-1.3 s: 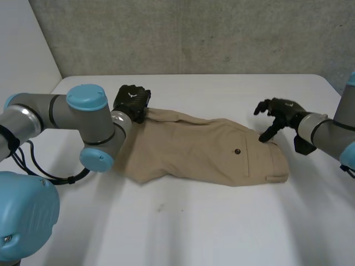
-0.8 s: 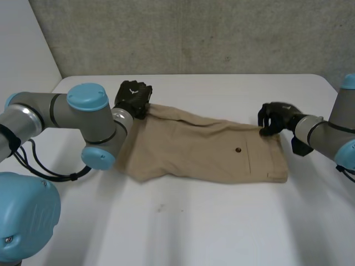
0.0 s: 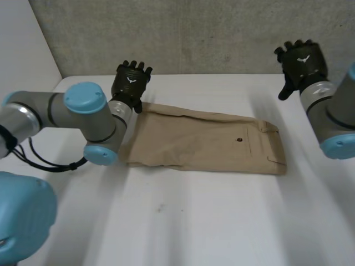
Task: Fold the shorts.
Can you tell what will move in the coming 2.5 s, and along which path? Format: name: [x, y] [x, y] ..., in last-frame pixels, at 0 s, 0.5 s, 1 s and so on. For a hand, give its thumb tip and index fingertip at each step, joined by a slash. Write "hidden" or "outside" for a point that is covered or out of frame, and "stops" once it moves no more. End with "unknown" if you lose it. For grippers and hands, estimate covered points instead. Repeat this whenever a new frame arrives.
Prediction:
tan shorts: [203, 140] [203, 140] [213, 143] [224, 146] [194, 156] [198, 156]
left robot hand: [139, 111]/[150, 69] [138, 152]/[148, 104] [134, 162]/[144, 113] [123, 159]/[134, 105] [121, 136]/[129, 80] [180, 168]/[184, 126]
right robot hand: [281, 98]/[276, 52] [275, 173]/[267, 144] [294, 153]/[291, 141] [274, 111]/[260, 91] [192, 146]/[162, 101] [222, 170]/[212, 133]

